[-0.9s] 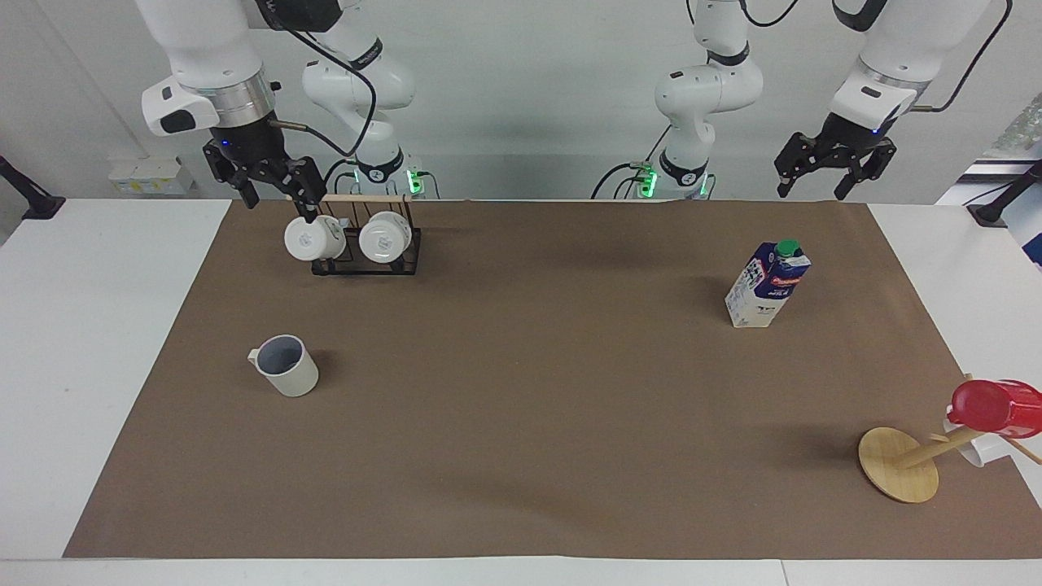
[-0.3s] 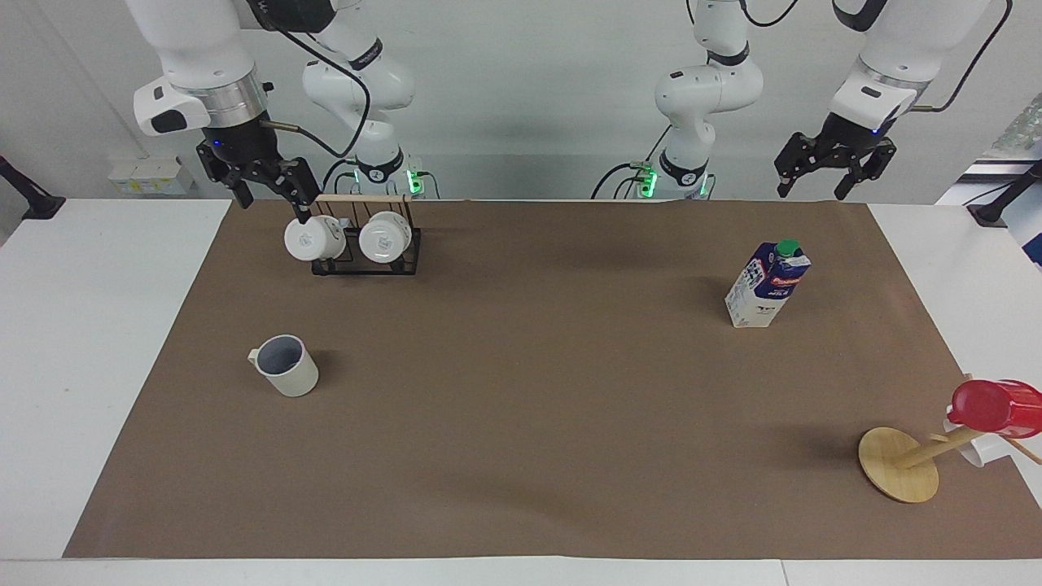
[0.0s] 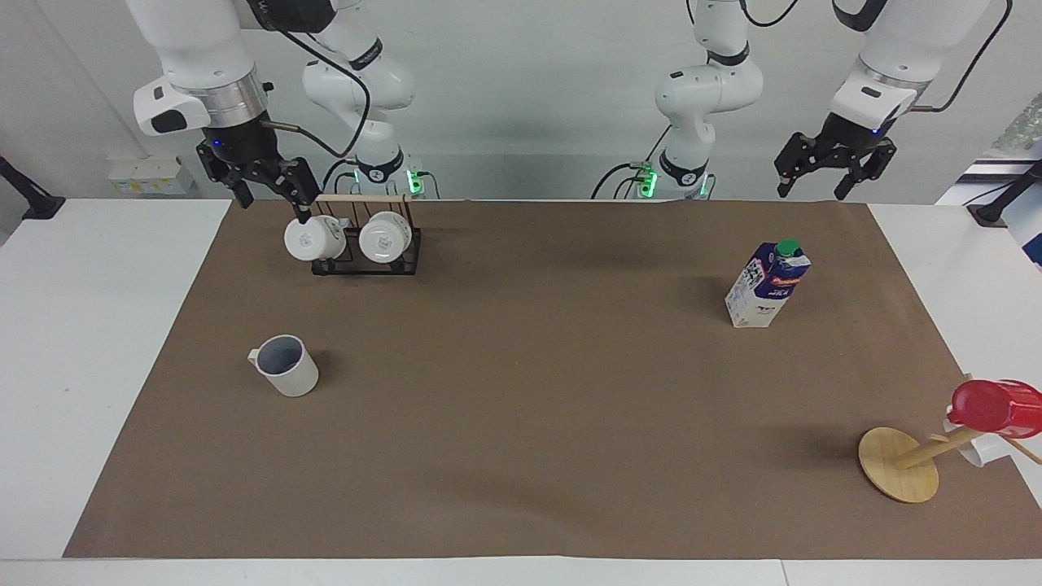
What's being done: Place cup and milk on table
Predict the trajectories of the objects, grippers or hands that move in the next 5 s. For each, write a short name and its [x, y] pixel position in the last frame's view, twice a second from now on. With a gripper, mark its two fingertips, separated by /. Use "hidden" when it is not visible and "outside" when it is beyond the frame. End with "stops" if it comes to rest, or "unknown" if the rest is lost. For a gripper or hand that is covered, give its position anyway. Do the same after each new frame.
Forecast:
white mug with dark interior: [285, 365] [285, 365] [285, 365] [285, 365] [285, 365] [285, 365] [285, 365] [286, 368] [314, 359] [429, 322] [527, 312]
robot's right gripper: [249, 205]/[303, 219] [249, 205]/[303, 220] [245, 207]/[299, 220] [233, 232]/[288, 244] [248, 297]/[302, 305] [262, 343]/[311, 348] [280, 372]/[324, 377] [305, 381]/[312, 381] [333, 359]/[336, 360] [457, 321]/[460, 322] [550, 317]/[552, 318]

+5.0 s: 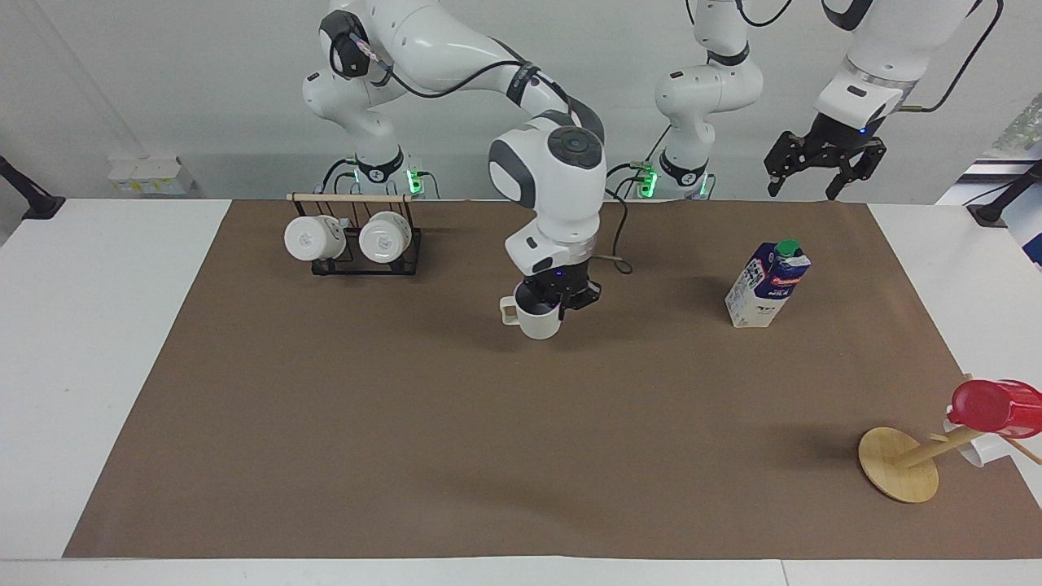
white mug with dark interior: [534, 311] [568, 306] [562, 322] stops
blue and white milk carton: [767, 285] [767, 285] [767, 285] [767, 285] [767, 285] [766, 285] [764, 285] [697, 289] [663, 296] [649, 304] [646, 306]
robot's left gripper: [776, 194]/[830, 196] [778, 191]/[832, 193] [777, 207]/[829, 208] [776, 239]/[825, 241] [764, 266]/[811, 269] [766, 272]/[799, 275] [771, 273]/[792, 275] [700, 274]/[721, 275] [654, 289]/[674, 290] [645, 296]/[672, 297] [679, 238]/[732, 239]
robot's right gripper: [555, 317]/[558, 317] [591, 315]/[594, 315] [582, 332]/[585, 333] [570, 329]/[595, 336] [551, 312]/[599, 325] [467, 277]/[516, 295] [355, 253]/[406, 271] [274, 235]/[326, 251] [255, 225]/[310, 240] stops

